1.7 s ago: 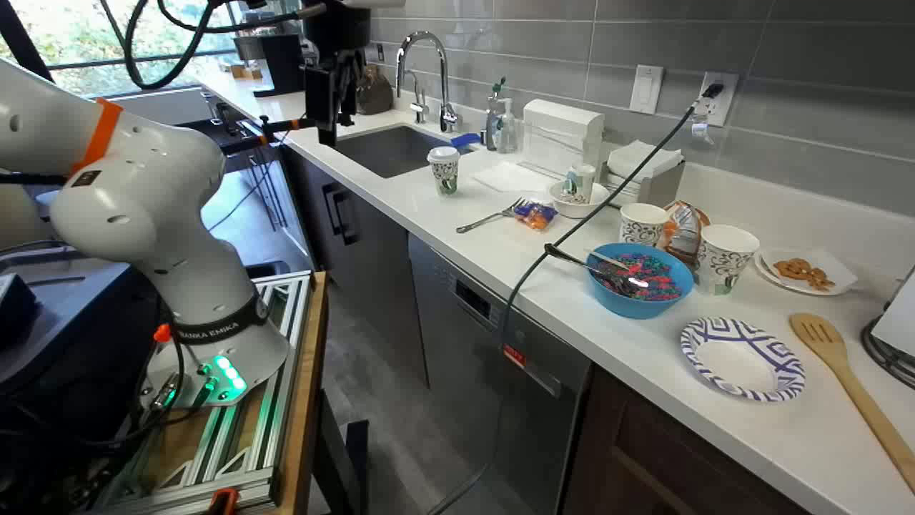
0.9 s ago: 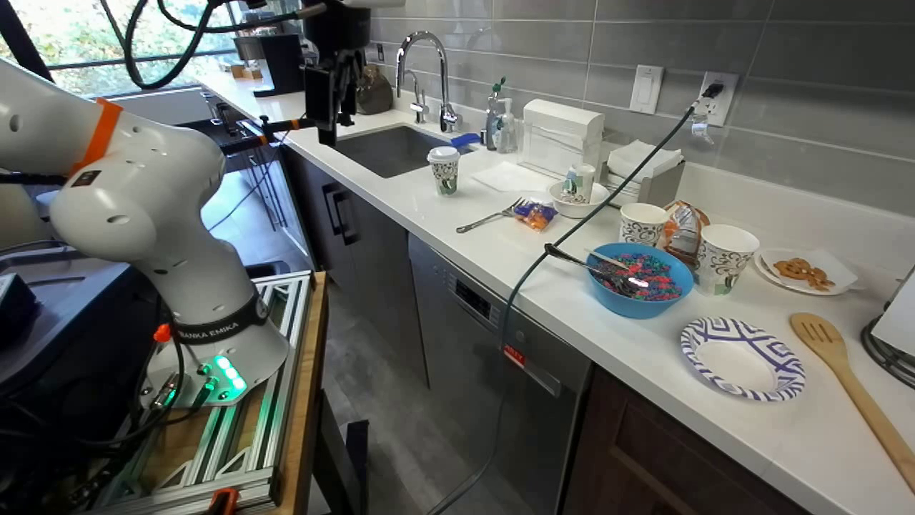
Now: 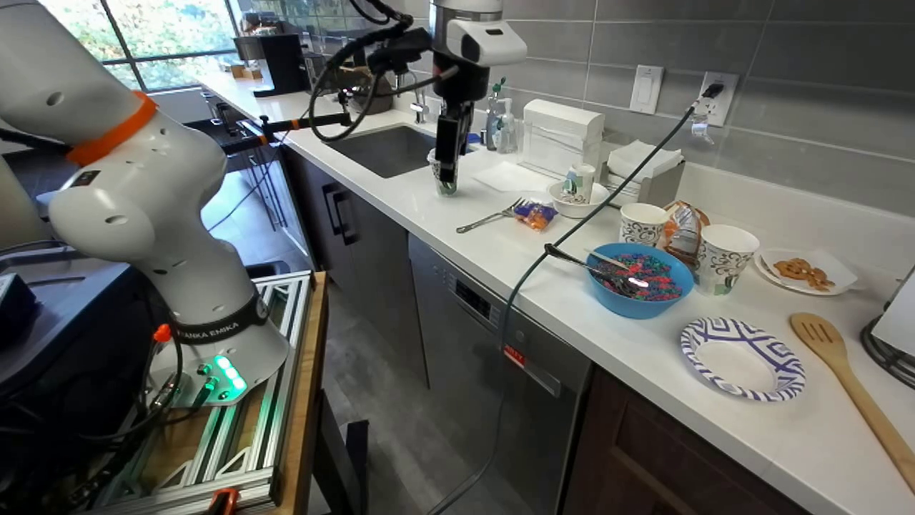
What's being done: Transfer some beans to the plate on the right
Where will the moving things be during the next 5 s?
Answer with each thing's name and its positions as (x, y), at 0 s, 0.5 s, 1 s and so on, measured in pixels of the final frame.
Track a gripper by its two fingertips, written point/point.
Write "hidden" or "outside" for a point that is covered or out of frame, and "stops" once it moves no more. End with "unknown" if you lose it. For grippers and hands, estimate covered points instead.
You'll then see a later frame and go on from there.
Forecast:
gripper: (449, 183)/(460, 158) (502, 216)/(516, 191) (529, 229)/(545, 203) (535, 236)/(550, 210) (550, 256)/(564, 229) (556, 275)/(568, 247) (564, 282)/(574, 258) (573, 277)/(579, 262) (577, 272)/(581, 262) stops

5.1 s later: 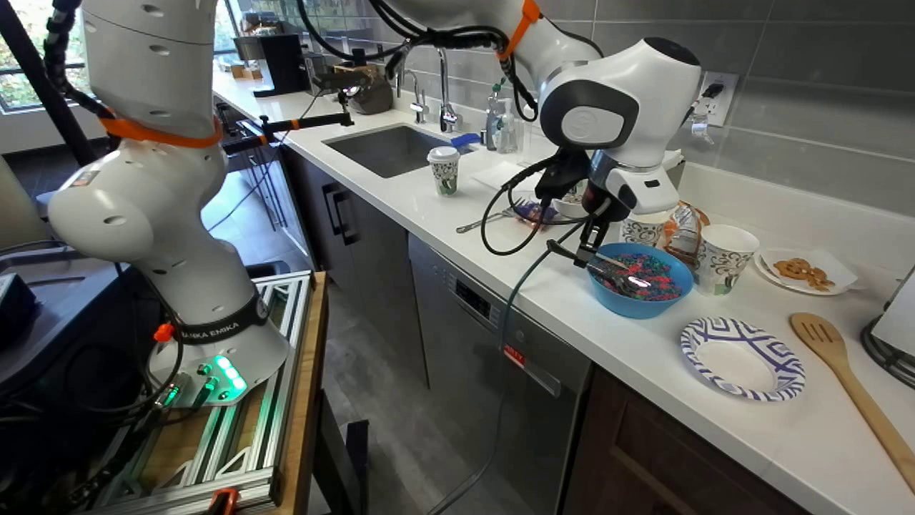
metal serving spoon with black handle: (600, 267) (604, 259) (607, 254) (615, 252) (621, 256) (629, 254) (644, 257) (667, 276) (687, 290) (706, 300) (718, 289)
spoonful of colorful beans: (639, 282) (639, 282) (639, 282) (641, 282) (649, 282) (657, 282) (678, 284) (701, 307) (717, 328) (733, 350) (739, 365)
gripper: (579, 267)/(581, 262) (583, 254)/(585, 250) (583, 249)/(585, 244) (592, 243)/(593, 239) (597, 247)/(599, 243) (604, 240)/(606, 237) (616, 240)/(619, 236) (635, 255)/(639, 251) (653, 264)/(658, 260) (679, 277)/(685, 272) (693, 270)/(698, 265)

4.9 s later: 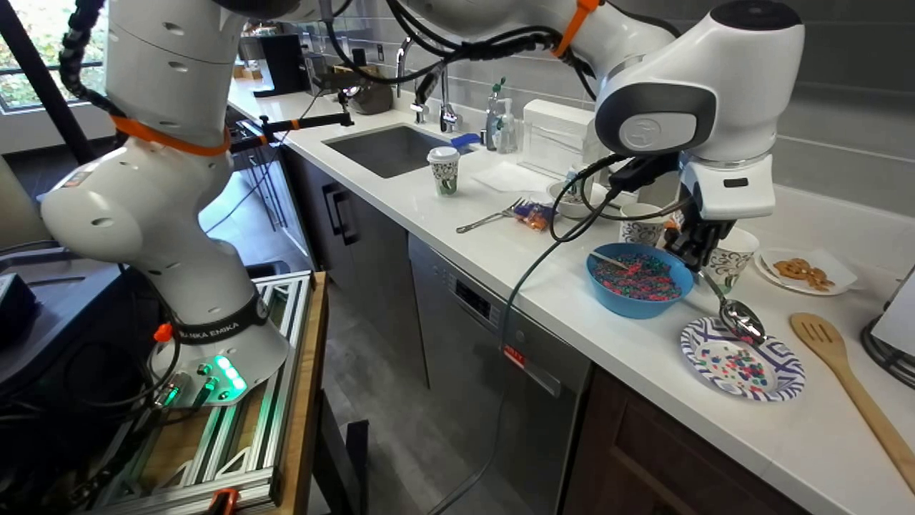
metal serving spoon with black handle: (718, 290) (720, 280) (711, 276) (700, 272) (696, 264) (644, 230) (590, 220) (566, 230) (582, 242) (597, 254) (602, 258)
gripper: (692, 270)/(698, 266) (695, 259)/(701, 254) (693, 260)/(699, 254) (682, 243)/(689, 238) (678, 241)/(686, 235) (627, 209)/(631, 203) (571, 212)/(573, 207) (547, 218)/(549, 213) (562, 228)/(564, 223) (579, 243)/(581, 239) (581, 252)/(583, 247)

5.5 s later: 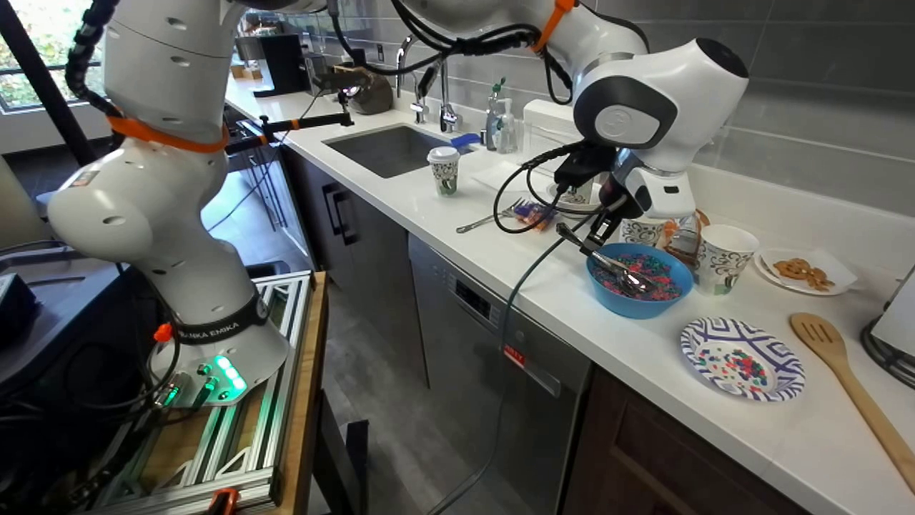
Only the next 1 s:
gripper: (585, 255)/(587, 251) (591, 258)/(594, 253) (594, 257)/(604, 242)

